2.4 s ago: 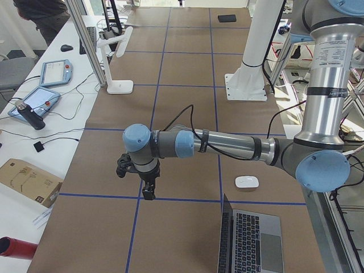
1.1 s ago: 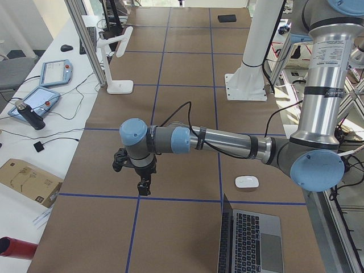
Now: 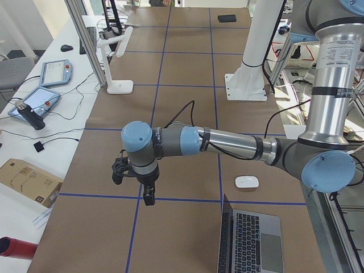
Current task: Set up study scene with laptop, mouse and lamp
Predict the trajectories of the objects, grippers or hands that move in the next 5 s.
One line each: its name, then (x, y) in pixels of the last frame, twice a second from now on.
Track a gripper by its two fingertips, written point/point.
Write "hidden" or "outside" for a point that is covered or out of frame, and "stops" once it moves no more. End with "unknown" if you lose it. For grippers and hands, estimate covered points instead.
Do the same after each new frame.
grey laptop: (248, 243) (248, 243) (248, 243) (248, 243) (248, 243) (248, 243) (248, 243) (248, 243) (243, 241) (238, 239) (226, 228)
robot's left gripper: (152, 202)/(154, 180) (189, 222)/(177, 201) (229, 219)/(207, 207) (234, 233)/(210, 224) (234, 241)/(211, 232) (235, 241)/(212, 232) (236, 242)/(213, 233) (238, 244)/(216, 236) (230, 241)/(222, 238) (223, 234)/(221, 234) (208, 216)/(207, 215)

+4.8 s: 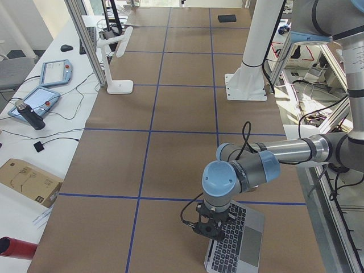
grey laptop: (234, 238) (208, 207) (182, 176) (157, 145) (161, 120) (172, 103) (177, 97) (177, 99) (173, 100) (168, 100) (164, 101)
robot's left gripper: (216, 222)/(214, 222) (189, 199)/(187, 199) (158, 162)/(157, 162) (143, 117)/(142, 116) (149, 89)/(148, 89) (162, 72)/(161, 72) (169, 71)/(168, 71) (165, 71)/(164, 72) (159, 75)/(158, 75) (152, 78)/(152, 78) (149, 81)/(148, 81)

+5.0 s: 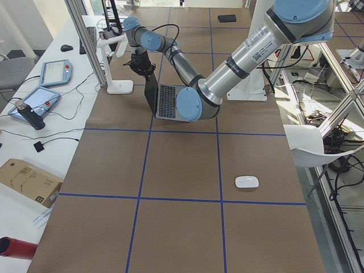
robot's left gripper: (149, 81)/(148, 81) (146, 81)/(146, 81) (145, 81)/(144, 81) (145, 83)/(142, 83) (148, 81)/(133, 80) (156, 85)/(141, 80) (160, 96)/(150, 87) (161, 99)/(154, 89) (162, 97)/(155, 86) (163, 96)/(157, 86) (164, 96)/(158, 85)
robot's right gripper: (183, 5)/(184, 2) (183, 6)/(185, 3) (183, 6)/(185, 3) (183, 6)/(185, 3) (183, 6)/(185, 3) (184, 6)/(185, 3) (191, 9)/(190, 6) (203, 11)/(200, 9) (213, 13)/(209, 12) (219, 13)/(214, 13) (219, 13)/(215, 14)

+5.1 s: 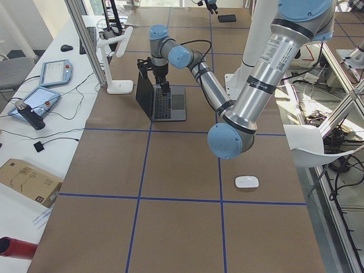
robot's right gripper: (219, 14)/(215, 14) (221, 14)/(217, 14) (221, 14)/(217, 15) (221, 14)/(217, 15) (222, 14)/(217, 15) (222, 14)/(217, 16) (223, 15)/(218, 16) (221, 15)/(216, 17) (222, 15)/(217, 17) (223, 16)/(219, 17) (223, 17)/(222, 18)

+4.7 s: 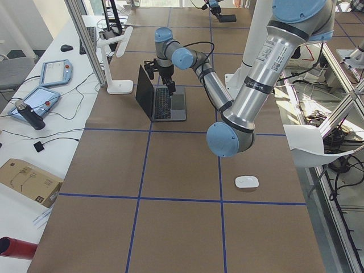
black mouse pad: (227, 18) (227, 18) (227, 18) (227, 18) (227, 18) (228, 18) (229, 18) (227, 17) (221, 16) (215, 14) (205, 12)
robot's right gripper: (223, 16)/(220, 18) (223, 17)/(223, 17) (223, 17)/(221, 18) (223, 16)/(218, 17) (225, 15)/(220, 17) (226, 15)/(221, 17) (228, 16)/(224, 17) (229, 17)/(228, 17) (226, 16)/(226, 16) (215, 8)/(215, 8) (204, 5)/(204, 5)

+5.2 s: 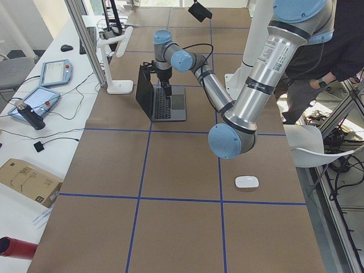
black mouse pad: (200, 11) (194, 18) (189, 27) (186, 36) (183, 46) (180, 56) (178, 63) (176, 66) (175, 69) (175, 72) (175, 74)
robot's left gripper: (168, 99)/(164, 88) (164, 111)/(163, 100) (162, 125)/(163, 112) (162, 127)/(163, 115) (162, 129)/(163, 117) (161, 131)/(162, 119) (160, 133)/(161, 121) (159, 135)/(160, 123) (157, 138)/(158, 126) stops
robot's right gripper: (199, 6)/(199, 6) (190, 10)/(190, 10) (186, 21)/(186, 21) (184, 32)/(184, 32) (180, 42)/(181, 42) (175, 54)/(175, 54) (171, 62)/(171, 62) (168, 67)/(168, 67) (167, 69)/(167, 69) (168, 72)/(168, 72) (168, 74)/(168, 74)

